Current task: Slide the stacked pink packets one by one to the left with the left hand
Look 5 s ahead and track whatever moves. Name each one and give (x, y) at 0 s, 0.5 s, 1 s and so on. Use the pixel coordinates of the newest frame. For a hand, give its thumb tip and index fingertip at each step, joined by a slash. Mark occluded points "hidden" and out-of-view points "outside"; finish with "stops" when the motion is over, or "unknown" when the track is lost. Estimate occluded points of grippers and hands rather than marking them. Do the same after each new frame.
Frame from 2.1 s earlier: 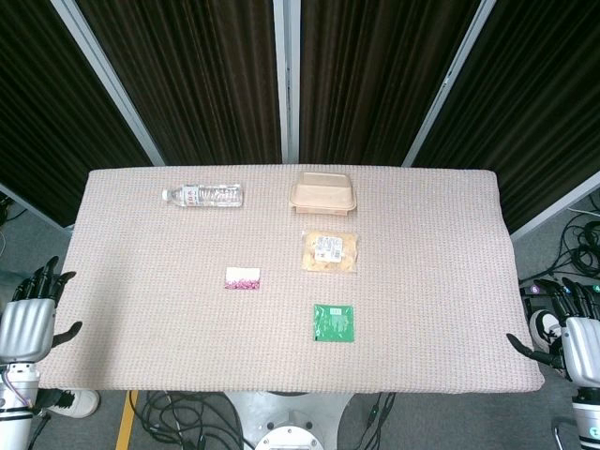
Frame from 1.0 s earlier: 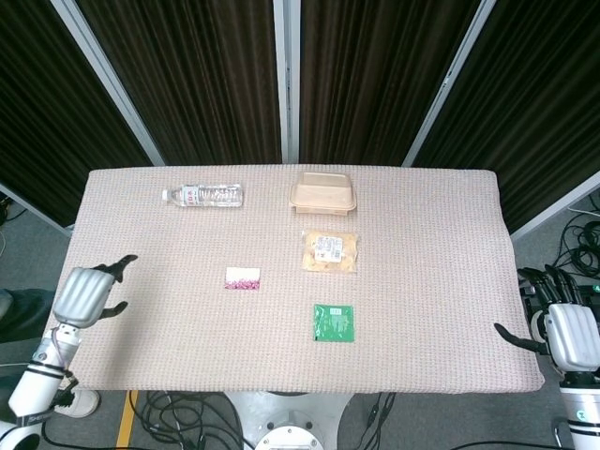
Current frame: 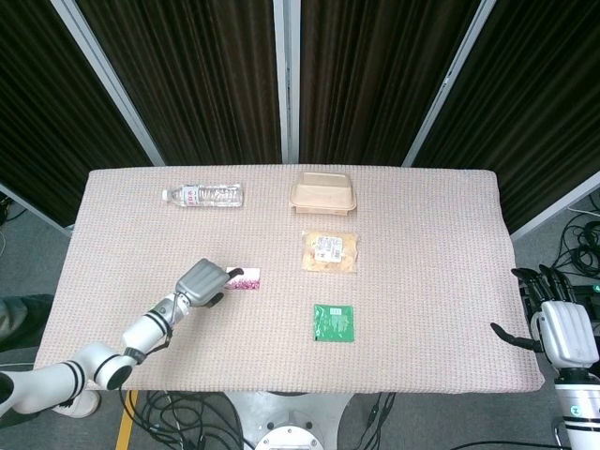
pink patterned packet: (243, 278) (243, 278) (223, 278) (218, 278) (215, 278) (199, 280) stops
pink patterned packet: hidden hidden (238, 278) (238, 278) (238, 278) (238, 278) (238, 278) (238, 280) (238, 285) (238, 285) (239, 297)
left robot hand: (222, 294)/(243, 272) (227, 298)/(247, 278) (198, 300)/(217, 278) (206, 298)/(225, 276) (201, 303)/(219, 280) (185, 304)/(202, 279) (216, 294)/(234, 272) (221, 300)/(240, 278) (223, 309)/(243, 285) (219, 303)/(235, 278) (218, 316)/(236, 291)

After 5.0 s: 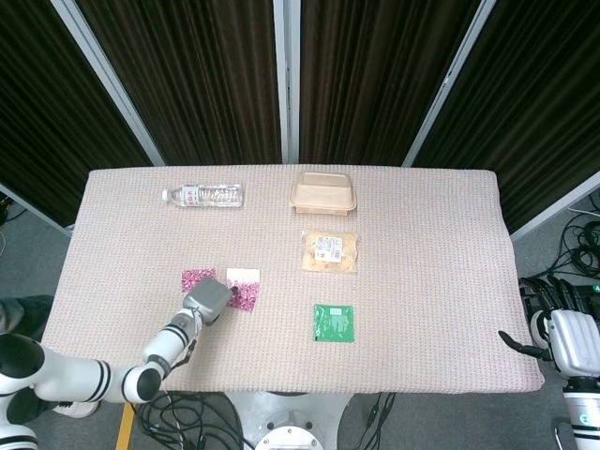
pink patterned packet: (243, 278) (243, 278) (243, 278) (243, 278) (243, 278) (243, 278) (241, 275) (218, 268) (198, 278) stops
left robot hand: (218, 316)/(236, 291) (221, 311)/(238, 283) (233, 298)/(248, 266) (241, 293)/(253, 262) (238, 291)/(249, 264) (237, 291)/(247, 264) (234, 286)/(242, 261) (210, 280)/(217, 254) (185, 291)/(189, 263) (189, 292)/(194, 266) (193, 292)/(198, 265)

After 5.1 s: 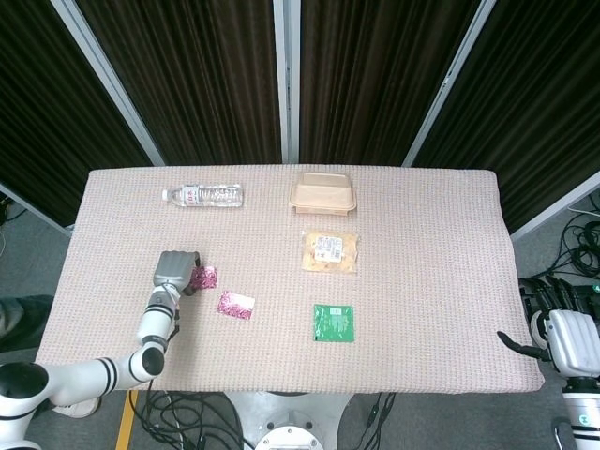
pink patterned packet: (236, 305) (236, 305) (236, 305) (236, 305) (235, 303) (225, 294) (206, 281) (200, 278) stops
left robot hand: (193, 292)/(199, 264) (198, 293)/(203, 263) (220, 312)/(231, 280) (228, 318)/(239, 289) (228, 316)/(237, 288) (217, 308)/(225, 281) (201, 295)/(203, 269) (196, 292)/(197, 267) (196, 293)/(197, 267) (190, 288)/(193, 258) (157, 288)/(159, 253)

